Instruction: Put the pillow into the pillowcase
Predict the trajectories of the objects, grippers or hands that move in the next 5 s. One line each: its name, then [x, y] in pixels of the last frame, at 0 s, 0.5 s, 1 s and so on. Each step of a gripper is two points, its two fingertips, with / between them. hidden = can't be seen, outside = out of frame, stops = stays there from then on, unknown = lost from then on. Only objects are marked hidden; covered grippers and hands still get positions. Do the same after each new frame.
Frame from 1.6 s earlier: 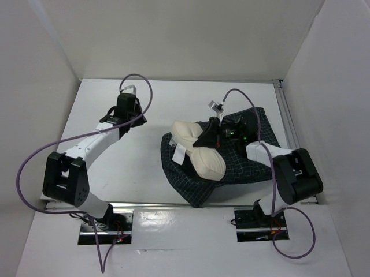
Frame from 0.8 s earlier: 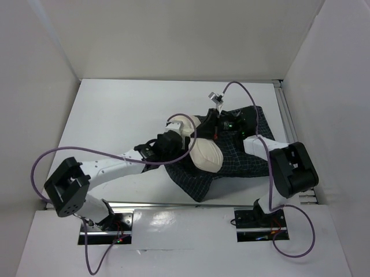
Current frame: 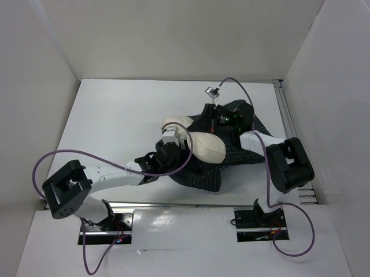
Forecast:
cream pillow: [214, 138] [211, 130] [209, 126] [210, 127] [210, 128] [210, 127] [212, 125] [212, 121] [210, 121] [204, 123] [184, 121]
dark checked pillowcase: [219, 146] [218, 138] [218, 134] [218, 135] [218, 136] [218, 135] [220, 133] [222, 128] [215, 128] [204, 128] [180, 117]
robot's left gripper: [179, 155]/[197, 154] [174, 155]/[191, 152] [172, 151]/[189, 145] [159, 143]/[160, 142] [164, 146]/[173, 144] [179, 139]/[188, 138] [179, 137]/[190, 134] [186, 139]/[195, 137] [174, 138]/[175, 138] [156, 131]/[157, 131] [142, 122]/[143, 122]
robot's right gripper: [186, 128]/[186, 128] [183, 109]/[183, 109] [183, 107]/[183, 107] [184, 110]/[184, 110] [185, 113]/[185, 113] [185, 113]/[184, 113] [188, 110]/[188, 110] [188, 105]/[188, 105] [189, 107]/[189, 107] [187, 117]/[187, 116] [177, 132]/[177, 132]

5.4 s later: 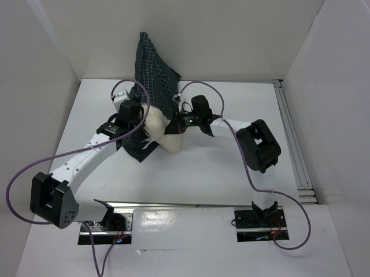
cream pillow: [158, 110] [172, 110] [187, 116] [200, 120] [199, 121] [196, 121] [198, 123] [201, 126] [199, 124] [200, 123] [203, 121]
dark checked pillowcase: [151, 97] [166, 105] [186, 103] [201, 101] [200, 102] [198, 103] [202, 110] [206, 119] stops
robot's left gripper: [135, 121]/[137, 121] [142, 117]/[144, 116] [163, 109]/[165, 108] [166, 129]/[167, 129] [166, 131]/[168, 131] [164, 132]/[165, 132] [164, 130]/[165, 130] [155, 128]/[156, 128] [150, 128]/[151, 127] [152, 127]/[154, 127] [153, 125]/[154, 125]
robot's right gripper: [164, 133]/[165, 132] [175, 123]/[176, 122] [181, 132]/[182, 132] [168, 139]/[184, 130] [167, 136]/[177, 118] [168, 136]/[172, 120] [171, 113]/[171, 112] [162, 119]/[163, 119] [156, 114]/[168, 113] [170, 115]/[179, 107] [164, 149]/[170, 132]

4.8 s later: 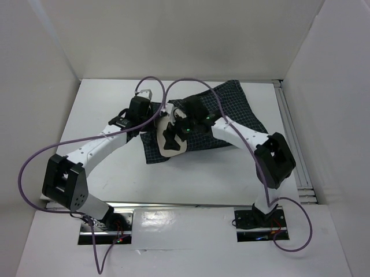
cream pillow: [202, 122] [204, 120] [204, 115] [203, 110] [198, 112] [197, 112] [195, 111] [195, 111] [194, 114] [190, 116] [188, 117]
dark checked pillowcase: [205, 121] [204, 119] [203, 115] [198, 109] [192, 113] [192, 113] [188, 112] [188, 112] [188, 115] [185, 117] [184, 117]
robot's left gripper: [153, 124]/[154, 124] [153, 126]/[154, 126] [154, 120]/[156, 120] [152, 115]/[154, 115] [145, 99]/[164, 97] [148, 121]/[160, 120] [154, 121]/[154, 121] [163, 111]/[163, 111] [170, 107]/[170, 107] [155, 102]/[167, 101] [130, 115]/[146, 110]
robot's right gripper: [165, 147]/[170, 132] [166, 137]/[168, 134] [167, 116]/[167, 116] [159, 124]/[159, 124] [160, 120]/[176, 114] [171, 112]/[189, 108] [169, 113]/[181, 110] [174, 108]/[174, 108] [176, 103]/[176, 103] [164, 116]/[172, 115] [157, 114]/[168, 110]

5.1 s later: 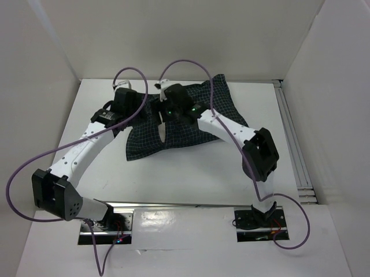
cream pillow: [188, 117] [188, 117] [188, 117] [199, 111] [205, 108] [206, 108] [205, 108] [204, 108] [201, 118] stops
dark checked pillowcase: [184, 117] [184, 117] [184, 117] [191, 113] [198, 110] [201, 110] [200, 110] [200, 110] [197, 118] stops
robot's left gripper: [129, 120]/[144, 116] [121, 127]/[135, 121] [122, 127]/[135, 122] [125, 126]/[138, 120] [130, 125]/[142, 120] [161, 106]/[168, 105] [170, 108]/[171, 108] [170, 108]/[171, 108] [167, 105]/[168, 105] [136, 85]/[152, 77] [147, 94]/[160, 86]
robot's right gripper: [152, 118]/[164, 113] [151, 132]/[161, 127] [152, 139]/[152, 139] [172, 104]/[172, 104] [181, 131]/[185, 131] [179, 105]/[190, 103] [185, 111]/[190, 110] [181, 104]/[181, 104] [169, 119]/[172, 118] [212, 84]/[228, 88] [229, 91]/[242, 99]

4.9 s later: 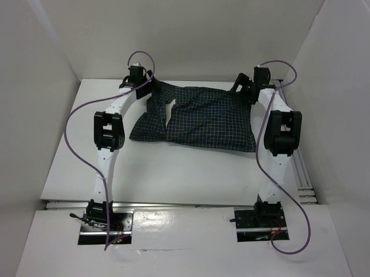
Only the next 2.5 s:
cream pillow: [201, 118] [201, 118] [201, 117] [202, 91] [189, 115] [186, 109]
dark checked pillowcase: [197, 118] [197, 117] [197, 117] [198, 91] [188, 115] [185, 109]
robot's left gripper: [145, 94]/[159, 86] [153, 83]/[164, 75] [164, 84]/[164, 83] [158, 59]/[158, 59] [140, 114]/[155, 107] [115, 118]/[132, 107]
robot's right gripper: [229, 92]/[242, 99] [240, 86]/[253, 95] [239, 92]/[243, 96] [244, 56]/[245, 56] [226, 119]/[239, 120] [237, 104]/[254, 107]

